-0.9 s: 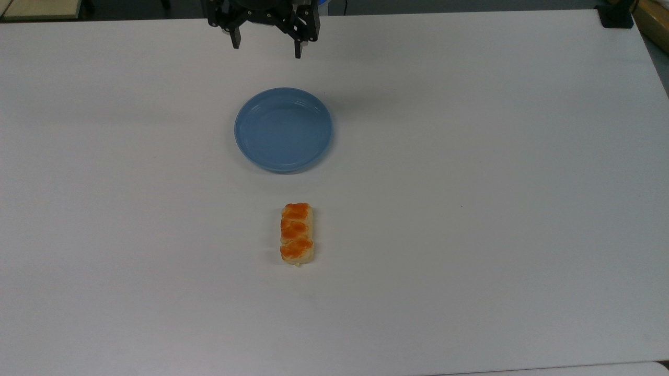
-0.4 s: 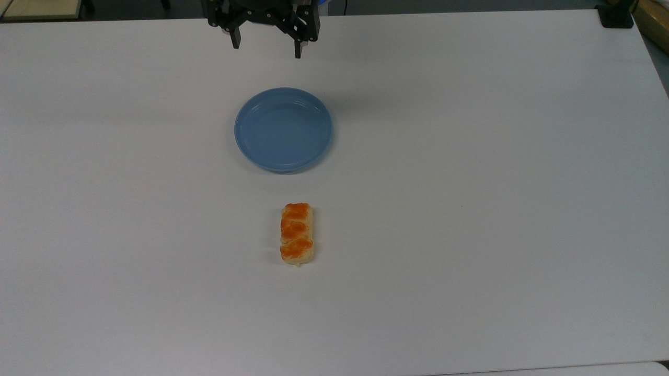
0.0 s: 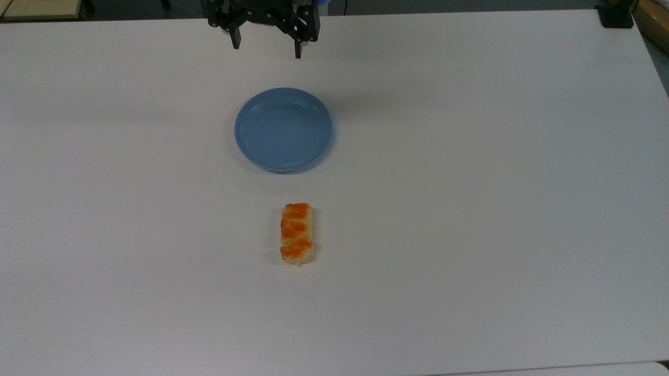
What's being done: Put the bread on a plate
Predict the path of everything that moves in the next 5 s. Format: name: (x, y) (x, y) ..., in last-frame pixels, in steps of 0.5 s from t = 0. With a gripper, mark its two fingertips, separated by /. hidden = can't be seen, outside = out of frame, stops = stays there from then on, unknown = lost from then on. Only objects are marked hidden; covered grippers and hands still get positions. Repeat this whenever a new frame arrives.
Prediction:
toasted bread roll: (297, 234) (297, 234) (297, 234) (297, 234) (297, 234) (298, 237) (293, 227) (285, 185) (280, 131) (276, 96) (270, 77)
gripper: (240, 45)/(295, 53) (243, 55)/(298, 63) (248, 115)/(302, 122) (256, 181)/(306, 188) (276, 218)/(323, 222) (280, 233)/(322, 236) (290, 237)/(306, 238) (272, 176)/(291, 178) (272, 129)/(291, 131) (265, 90)/(287, 92) (260, 74)/(283, 75)

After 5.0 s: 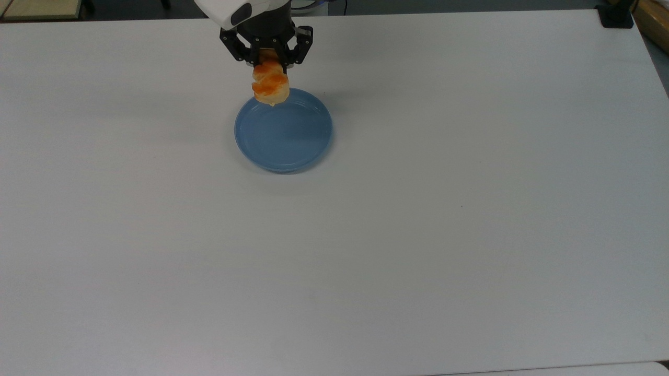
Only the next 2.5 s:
toasted bread roll: (270, 76) (276, 95) (280, 114) (281, 125) stops
gripper: (260, 74)/(283, 75) (265, 85)/(288, 86) (269, 116)/(291, 116) (263, 126)/(300, 125) (254, 114)/(299, 117) (240, 74)/(294, 80)

